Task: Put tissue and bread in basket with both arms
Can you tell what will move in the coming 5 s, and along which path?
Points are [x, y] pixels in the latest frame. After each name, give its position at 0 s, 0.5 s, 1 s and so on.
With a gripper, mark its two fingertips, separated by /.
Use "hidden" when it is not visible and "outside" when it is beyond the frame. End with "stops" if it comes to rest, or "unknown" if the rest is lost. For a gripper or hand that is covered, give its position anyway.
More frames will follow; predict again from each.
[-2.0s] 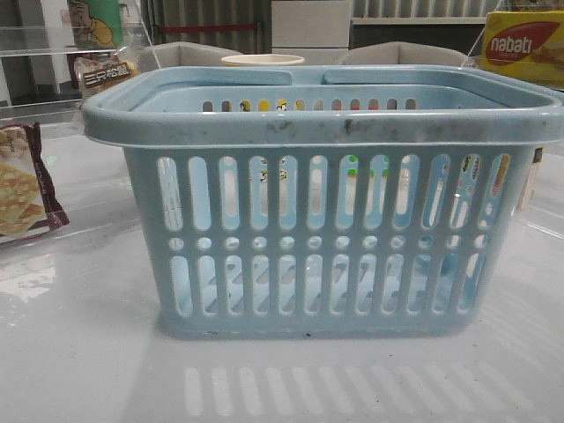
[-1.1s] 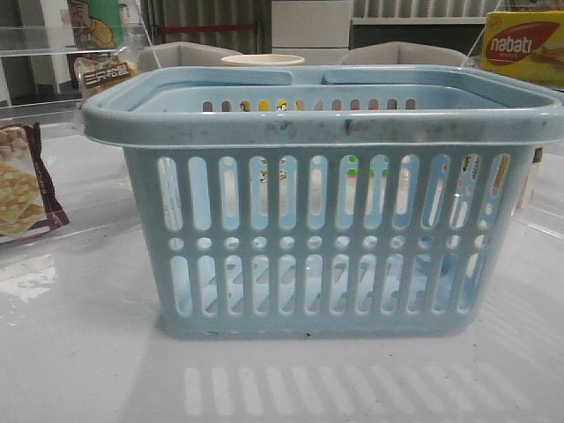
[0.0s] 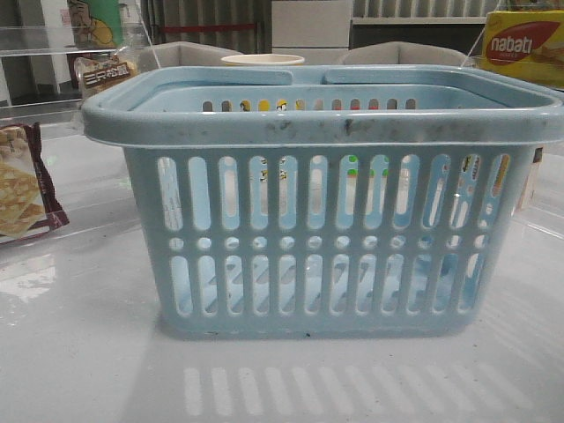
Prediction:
black tissue pack: hidden hidden hidden hidden hidden hidden hidden hidden hidden [356, 83] [364, 251]
robot's right gripper: outside outside outside outside outside outside outside outside outside [354, 8]/[397, 14] outside

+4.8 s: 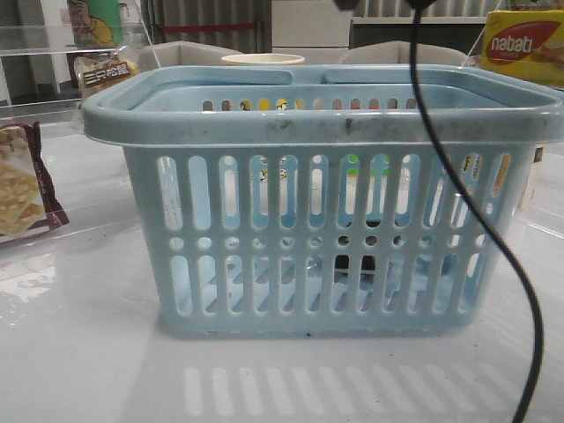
bread in clear wrapper: [107, 83] [107, 83] [107, 83] [107, 83] [107, 83] [107, 83] [107, 83] [99, 83] hidden [252, 42] [263, 145]
robot's left gripper: outside outside outside outside outside/[64, 29] [47, 41]/[103, 49] [79, 65]/[127, 76] [85, 77]/[106, 82] outside outside outside

